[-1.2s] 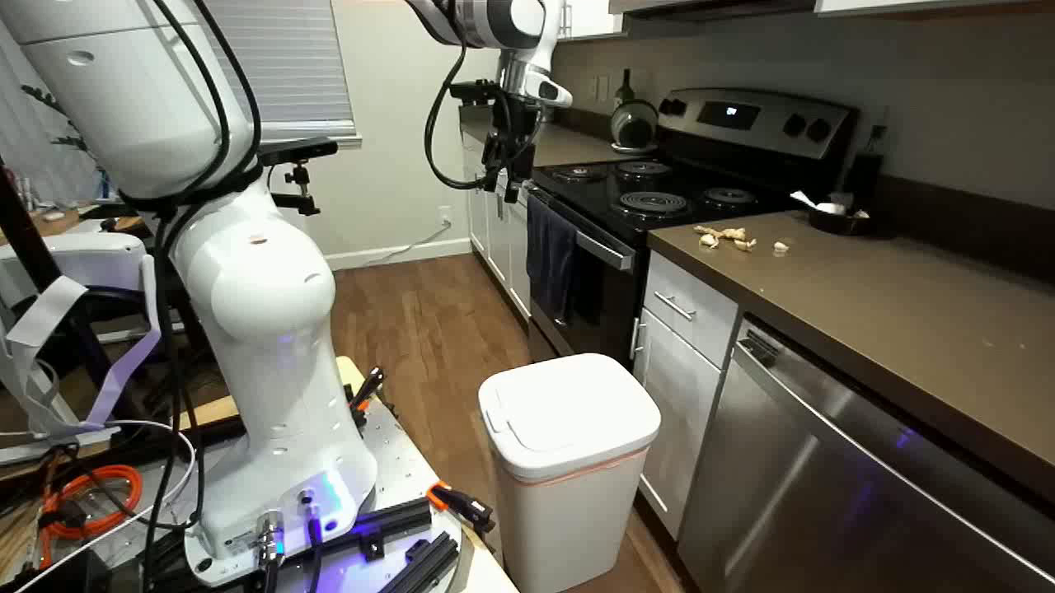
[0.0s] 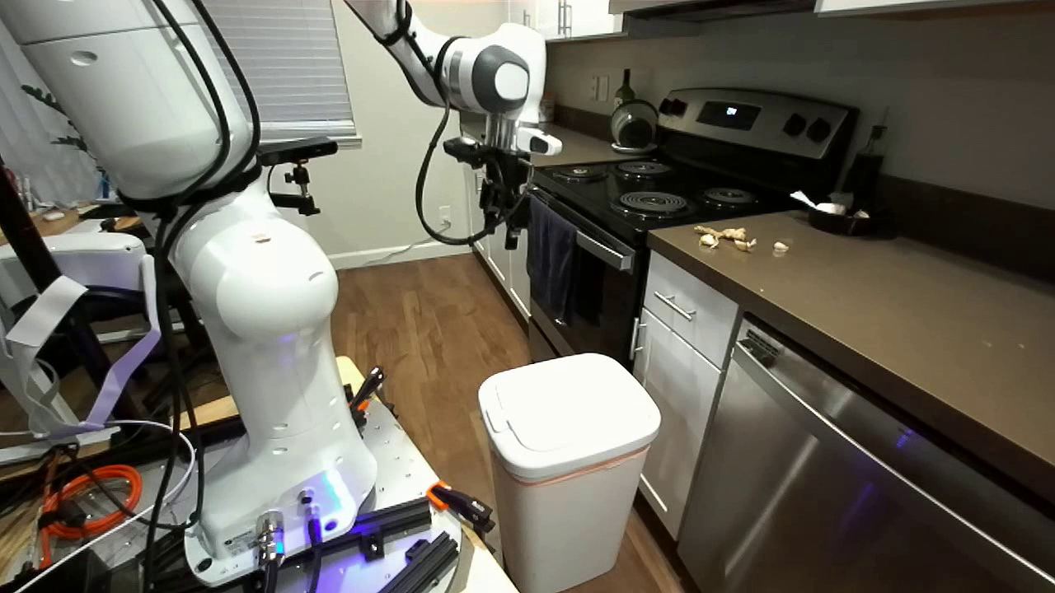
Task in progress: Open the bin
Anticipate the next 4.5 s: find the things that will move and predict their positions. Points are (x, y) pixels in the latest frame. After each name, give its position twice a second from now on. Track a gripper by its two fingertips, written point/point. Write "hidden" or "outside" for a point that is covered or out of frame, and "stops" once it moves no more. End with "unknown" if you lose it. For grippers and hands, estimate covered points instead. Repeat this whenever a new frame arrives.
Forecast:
white bin lid: (570, 405) (570, 405) (570, 405) (570, 405) (570, 405) (570, 405) (570, 405) (570, 405) (594, 380) (623, 350)
black robot gripper: (490, 234)/(511, 249) (496, 303)/(517, 321) (504, 363)/(514, 371) (502, 394)/(507, 396) (495, 408)/(500, 410) (492, 415)/(497, 416) (493, 407)/(498, 408) (489, 415)/(494, 416) (484, 410)/(489, 412) (480, 402)/(485, 404)

